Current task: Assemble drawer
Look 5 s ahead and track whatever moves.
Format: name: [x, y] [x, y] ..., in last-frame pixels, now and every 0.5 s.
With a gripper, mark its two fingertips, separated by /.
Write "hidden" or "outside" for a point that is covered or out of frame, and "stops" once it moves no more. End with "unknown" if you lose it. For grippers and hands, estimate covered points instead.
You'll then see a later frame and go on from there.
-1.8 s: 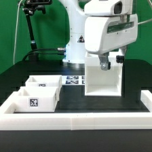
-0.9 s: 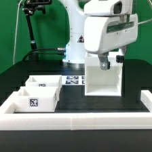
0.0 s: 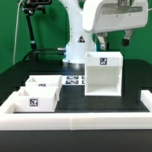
white drawer housing box: [104, 74] [104, 74] [104, 74] [104, 74] [104, 74] [103, 74] [102, 74] [101, 75] [105, 80] [108, 84] [110, 86]
gripper: [107, 49]/[124, 46] [106, 48]/[126, 47] [106, 50]/[126, 48] [105, 53]/[125, 52] [107, 58]/[129, 57] [113, 60]/[124, 60] [118, 60]/[119, 60] [118, 60]/[119, 60] [124, 65]/[125, 65] [127, 68]/[129, 68] [129, 69]/[131, 69]

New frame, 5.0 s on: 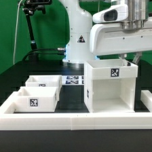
white drawer housing box: [110, 86] [112, 86] [107, 86] [113, 85] [122, 85] [129, 85] [131, 86] [134, 87] [133, 88] [133, 89] [133, 90]
gripper: [129, 69]/[131, 69] [131, 70]/[133, 70] [128, 71]/[130, 71] [130, 69]/[131, 69] [132, 71]/[133, 71] [131, 72]/[132, 73] [132, 74]/[133, 74] [140, 76]/[141, 76] [139, 77]/[140, 77] [139, 78]/[139, 78] [137, 77]/[142, 80]

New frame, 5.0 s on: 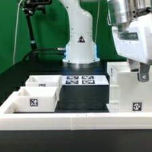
gripper: [137, 77]/[142, 80] [135, 75]/[147, 80] [120, 55]/[139, 54] [109, 58]/[130, 56] [82, 57]/[110, 56] [69, 60]/[97, 58] [58, 70]/[84, 69] [53, 74]/[79, 73] [42, 81]/[67, 81] [42, 91]/[66, 92] [42, 91]/[66, 92]

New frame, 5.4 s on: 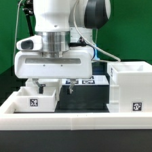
white drawer tray with knob: [37, 99] [37, 99] [38, 98] [38, 98] [38, 97] [42, 92] [45, 89] [52, 91] [59, 94] [68, 95] [79, 98]
gripper: [42, 94]/[66, 94] [42, 99]/[65, 99] [48, 99]/[66, 99] [56, 99]/[58, 99] [56, 99]/[58, 99] [60, 93]/[61, 93] [61, 90]/[63, 90] [64, 90]/[65, 90] [63, 91]/[64, 90] [68, 92]/[68, 92] [69, 93]/[70, 93]

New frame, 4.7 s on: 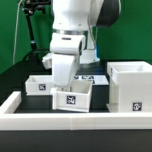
white drawer tray with knob: [72, 96] [84, 99] [88, 100] [89, 100] [90, 101] [91, 102] [93, 102] [98, 103] [100, 104] stops
gripper: [67, 92]/[67, 92] [76, 95]/[76, 94] [78, 95]/[78, 95] [79, 97]/[78, 96] [78, 98]/[78, 97] [77, 98]/[77, 97] [79, 99]/[79, 98] [85, 101]/[85, 101] [85, 102]/[85, 101] [88, 102]/[88, 101] [87, 102]/[87, 101]

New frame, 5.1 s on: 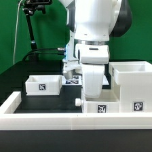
white drawer tray with knob: [100, 104] [101, 104] [101, 104] [100, 104] [99, 104] [99, 104] [101, 103] [98, 103] [96, 103] [97, 104] [97, 104]
gripper: [88, 102]/[88, 101] [88, 102]/[88, 101] [89, 102]/[88, 101] [88, 102]/[88, 102] [88, 102]/[88, 101] [93, 102]/[93, 101] [93, 102]/[93, 102] [90, 102]/[90, 102] [89, 103]/[89, 102] [91, 102]/[91, 102] [89, 102]/[89, 101]

